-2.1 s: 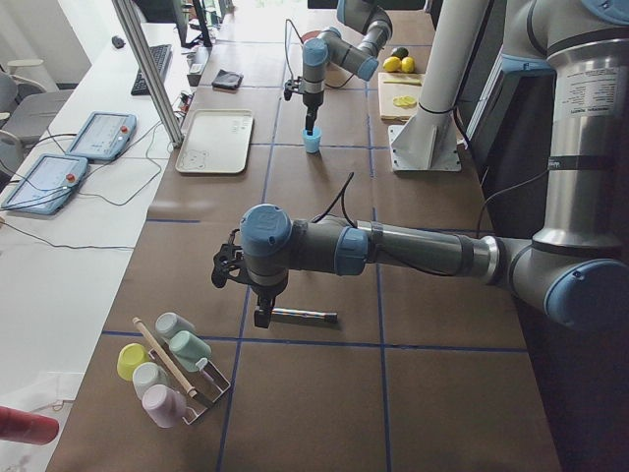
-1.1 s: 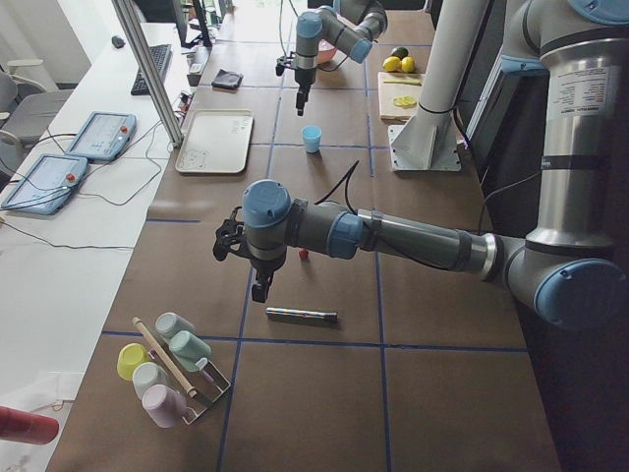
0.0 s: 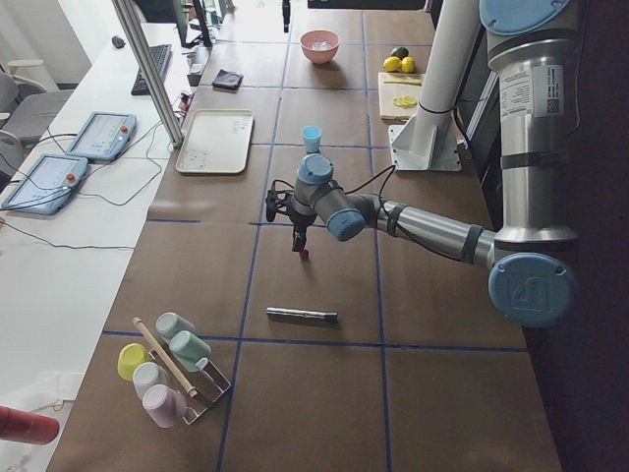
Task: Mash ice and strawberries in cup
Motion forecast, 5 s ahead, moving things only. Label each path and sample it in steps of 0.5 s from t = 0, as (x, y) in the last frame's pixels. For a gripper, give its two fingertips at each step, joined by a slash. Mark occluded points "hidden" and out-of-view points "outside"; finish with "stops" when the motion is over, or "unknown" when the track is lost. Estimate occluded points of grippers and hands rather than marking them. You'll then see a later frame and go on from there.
robot's left gripper: (295, 250)/(295, 224) (301, 256)/(301, 233) (301, 261)/(302, 238) (303, 263)/(303, 241) (303, 260)/(303, 247) (306, 243)/(306, 236) (300, 183)/(300, 176) (294, 138)/(292, 132) (306, 124)/(304, 118) (315, 128)/(313, 122) (315, 129)/(313, 124)
robot's right gripper: (285, 32)/(285, 24) (290, 20)/(288, 11) (295, 14)/(293, 5) (297, 13)/(295, 4) (298, 12)/(296, 3) (298, 9)/outside (309, 1)/outside (318, 0)/outside stops

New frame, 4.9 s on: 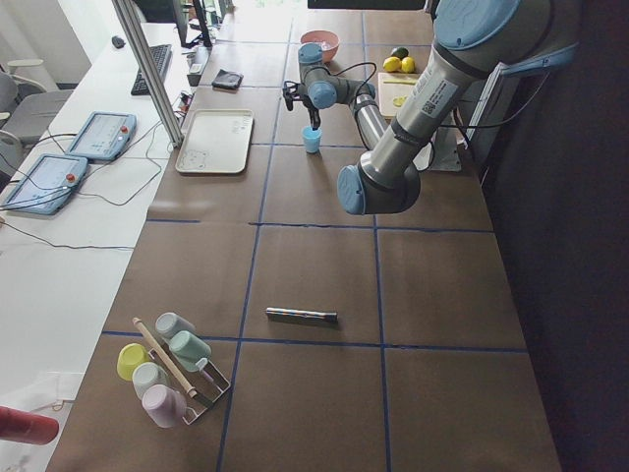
robot's left gripper: (315, 129)/(313, 123) (313, 130)/(311, 123) (312, 133)/(308, 116) (304, 139)/(301, 121) (294, 163)/(295, 144) (290, 207)/(296, 186) (288, 250)/(294, 226) (279, 297)/(286, 271) (280, 323)/(286, 296) (281, 333)/(286, 306) (280, 330)/(284, 302)

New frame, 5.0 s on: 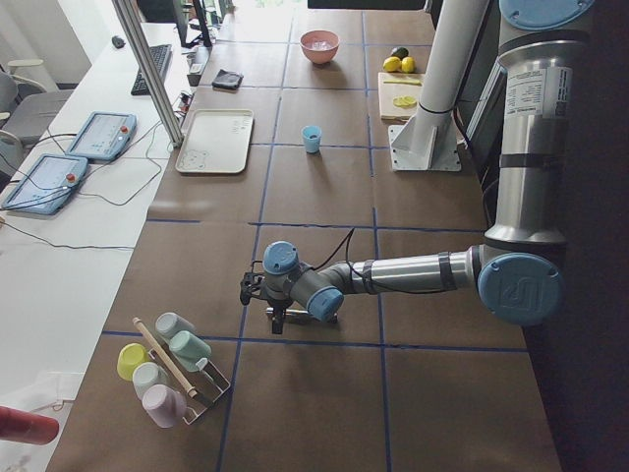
steel muddler with black tip: (302, 315) (302, 315) (302, 315) (300, 306) (291, 267) (283, 228) (274, 177) (275, 135) (283, 100) (299, 80) (318, 85)
robot's left gripper: (280, 330)/(284, 302) (283, 327)/(287, 300) (285, 329)/(289, 303) (289, 316)/(292, 303) (284, 300)/(286, 292) (274, 248)/(276, 240) (254, 171)/(258, 164) (266, 116)/(270, 109) (274, 82)/(280, 75) (286, 71)/(292, 66) (311, 77)/(316, 72)

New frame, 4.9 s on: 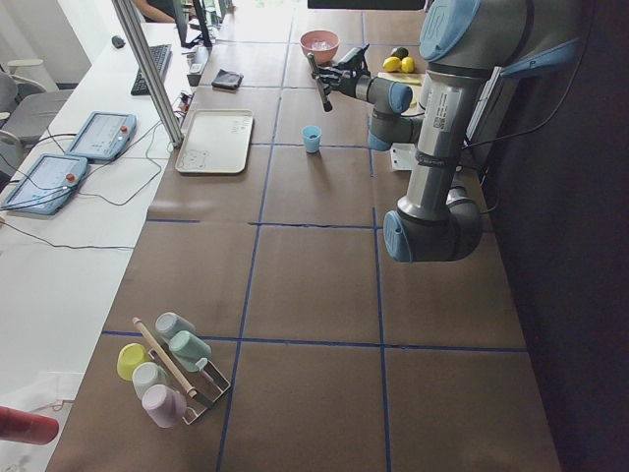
steel muddler with black tip: (319, 83) (315, 92) (310, 102) (307, 108) (306, 113) (305, 117) (304, 119) (304, 119) (303, 117) (302, 104) (301, 92)
robot's left gripper: (310, 73)/(315, 68) (308, 88)/(313, 83) (303, 94)/(307, 89) (299, 101)/(304, 96) (299, 104)/(303, 99) (298, 108)/(302, 103) (297, 109)/(301, 104) (297, 109)/(301, 105) (296, 110)/(300, 106) (295, 108)/(299, 103) (293, 88)/(298, 83)

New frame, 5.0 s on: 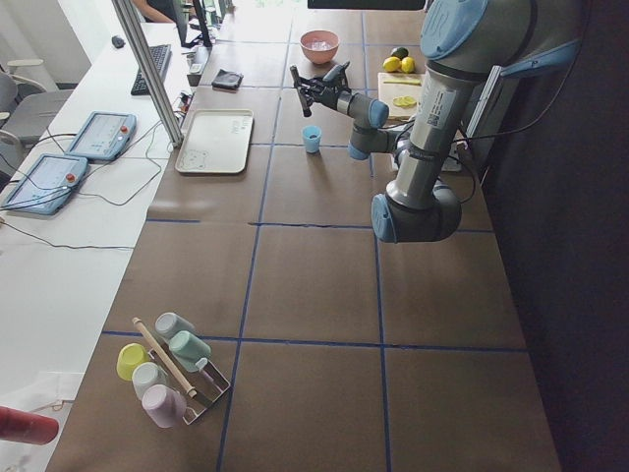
steel muddler with black tip: (301, 91) (289, 104) (277, 116) (274, 146) (280, 194) (286, 242) (292, 276) (297, 304) (299, 312) stops
robot's left gripper: (293, 88)/(298, 83) (291, 66)/(295, 60) (274, 92)/(278, 86) (255, 139)/(257, 131) (262, 191)/(261, 182) (273, 245)/(273, 237) (279, 290)/(280, 282) (284, 314)/(286, 306) (285, 316)/(287, 308) (284, 321)/(287, 302) (280, 317)/(285, 291)

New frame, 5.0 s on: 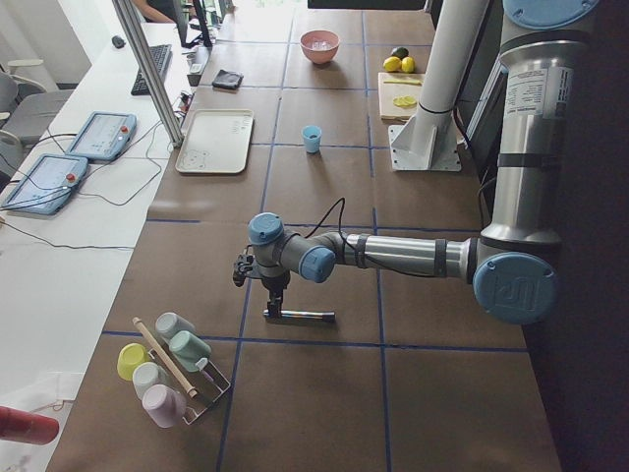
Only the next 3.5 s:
robot's left gripper: (280, 317)/(285, 291) (268, 313)/(276, 283) (256, 330)/(267, 295) (265, 339)/(274, 303) (277, 346)/(284, 310) stops

